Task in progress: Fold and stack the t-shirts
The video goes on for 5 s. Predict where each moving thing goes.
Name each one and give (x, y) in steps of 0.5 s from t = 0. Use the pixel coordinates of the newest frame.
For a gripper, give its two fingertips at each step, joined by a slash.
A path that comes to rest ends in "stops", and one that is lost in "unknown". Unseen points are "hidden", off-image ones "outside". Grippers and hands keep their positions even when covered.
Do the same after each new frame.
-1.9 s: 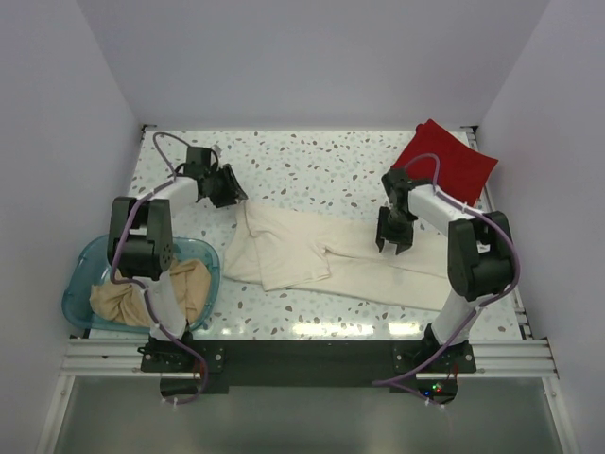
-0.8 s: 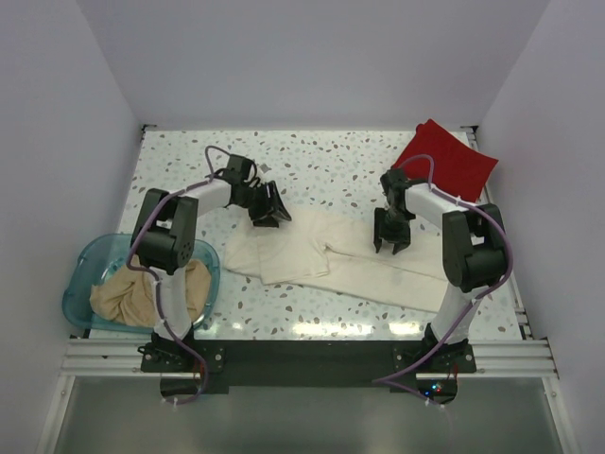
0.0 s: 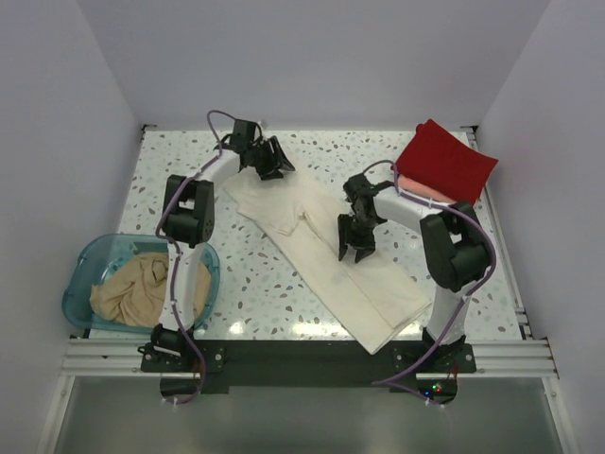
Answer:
cream t-shirt: (326, 248) (323, 241) (323, 237) (317, 240) (303, 233) stops
robot's left gripper: (281, 176)/(293, 169) (274, 166)/(287, 158) (266, 196)/(280, 188) (273, 190)/(286, 183) (286, 171)/(298, 166) (284, 172)/(297, 166) (274, 213)/(292, 211) (245, 287)/(265, 285) (242, 303)/(262, 301) (252, 315)/(264, 314) (257, 320)/(260, 320)
robot's right gripper: (341, 259)/(356, 260) (352, 260)/(367, 259) (360, 279)/(374, 278) (334, 299)/(348, 299) (298, 295)/(312, 297) (313, 299)/(329, 299) (329, 322)/(345, 321) (324, 323)/(338, 321) (325, 322)/(339, 321) (330, 323)/(344, 322) (336, 323)/(350, 323)

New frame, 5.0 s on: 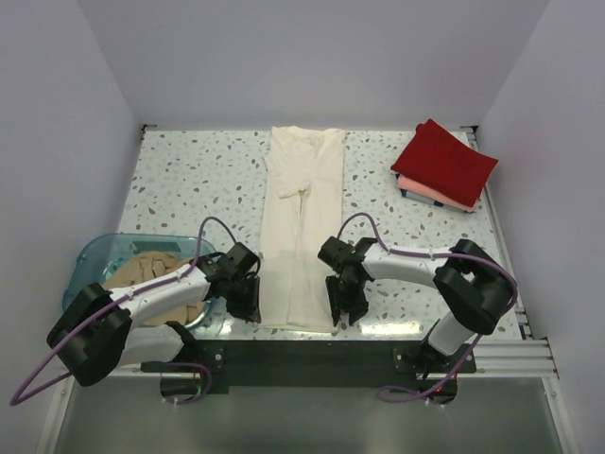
cream t-shirt: (301, 230) (301, 230) (301, 230) (301, 230) (301, 230) (301, 229) (301, 225) (302, 212) (302, 203) (302, 196) (302, 194)
robot's left gripper: (256, 320)/(259, 320) (257, 321)/(260, 321) (257, 321)/(260, 321) (258, 322)/(258, 322) (257, 321)/(258, 321) (255, 321)/(256, 321) (256, 305)/(256, 305) (261, 274)/(262, 274) (265, 234)/(266, 234) (267, 202)/(268, 202) (256, 192)/(275, 184)
robot's right gripper: (335, 323)/(349, 323) (337, 318)/(351, 317) (332, 324)/(343, 322) (338, 325)/(338, 325) (340, 325)/(340, 325) (341, 325)/(341, 325) (344, 315)/(344, 315) (347, 274)/(348, 274) (345, 243)/(346, 243) (342, 212)/(343, 212) (329, 189)/(349, 193)

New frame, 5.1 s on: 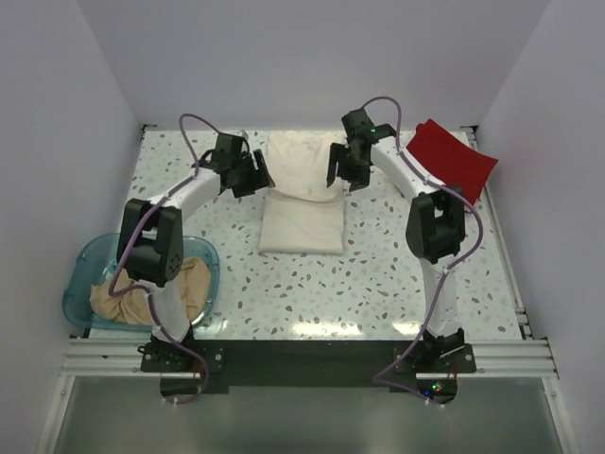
robot's left gripper: (255, 192)/(274, 185) (255, 229)/(272, 223) (255, 244)/(271, 240) (253, 251)/(270, 247) (252, 249)/(270, 246) (251, 254)/(269, 250) (250, 253)/(268, 249) (252, 253)/(267, 249) (256, 250)/(264, 248) (265, 249)/(265, 249) (259, 250)/(259, 250)
robot's right gripper: (329, 186)/(349, 190) (334, 220)/(349, 223) (317, 216)/(331, 218) (312, 180)/(328, 182) (328, 198)/(345, 201) (335, 243)/(352, 247) (337, 252)/(348, 254) (337, 254)/(340, 255) (337, 254)/(340, 255) (338, 255)/(338, 255) (341, 256)/(341, 256)

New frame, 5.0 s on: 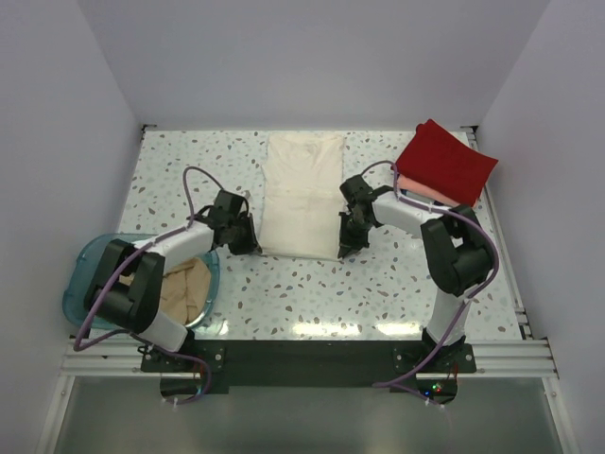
cream t-shirt: (302, 197) (299, 216) (300, 237) (301, 236) (306, 232) (305, 225) stops
robot's left gripper: (260, 251)/(260, 251) (252, 267)/(252, 267) (245, 274)/(245, 274) (253, 250)/(253, 250) (260, 228)/(260, 228) (256, 206)/(256, 206) (255, 205)/(255, 205) (237, 192)/(258, 183) (243, 226)/(263, 218) (254, 230)/(267, 225) (263, 229)/(268, 226)
robot's right gripper: (341, 256)/(341, 256) (344, 269)/(344, 269) (350, 274)/(350, 274) (353, 245)/(353, 245) (353, 212)/(353, 212) (344, 187)/(344, 187) (339, 189)/(339, 189) (327, 174)/(355, 180) (331, 202)/(357, 207) (329, 218)/(353, 225) (328, 212)/(348, 219)

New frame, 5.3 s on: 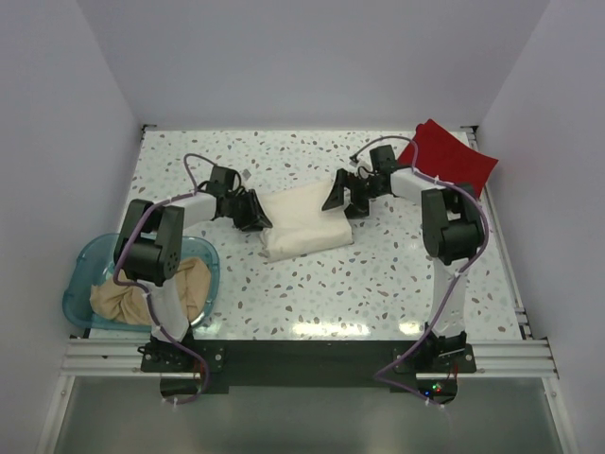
cream t-shirt: (304, 221) (305, 221) (308, 221) (333, 218) (354, 210) (372, 186) (399, 160) (412, 148) (434, 134) (438, 144) (445, 152)
robot's left gripper: (266, 228)/(271, 225) (268, 227)/(273, 224) (267, 226)/(282, 218) (263, 225)/(281, 217) (256, 226)/(274, 218) (253, 234)/(271, 226) (252, 237)/(270, 228) (252, 238)/(269, 228) (251, 239)/(269, 229) (251, 239)/(269, 229) (249, 233)/(267, 224)
robot's right gripper: (323, 210)/(340, 218) (317, 215)/(327, 220) (329, 217)/(329, 217) (365, 211)/(366, 210) (374, 188)/(375, 188) (389, 169)/(390, 168) (416, 145)/(417, 145) (418, 133)/(419, 134) (452, 117)/(453, 118) (461, 141)/(462, 141) (464, 155)/(493, 169)

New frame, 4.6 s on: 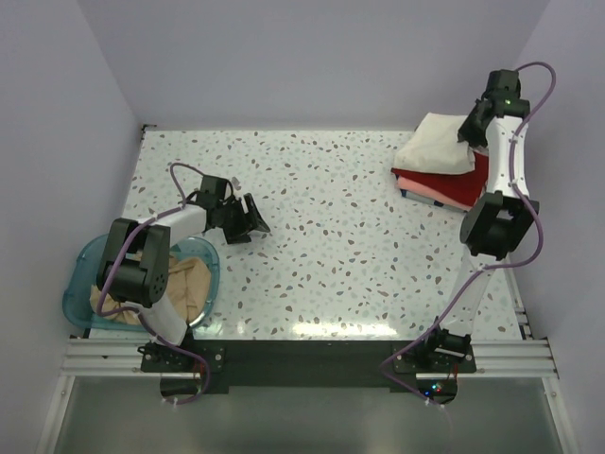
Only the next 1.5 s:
cream t-shirt: (439, 146) (446, 153) stops
robot's left gripper: (251, 239)/(269, 229) (249, 229)/(267, 221) (250, 215)/(269, 208) (244, 212)/(266, 206)
robot's right gripper: (463, 142)/(464, 142) (464, 161)/(494, 175) (439, 171)/(471, 184) (357, 233)/(386, 232)

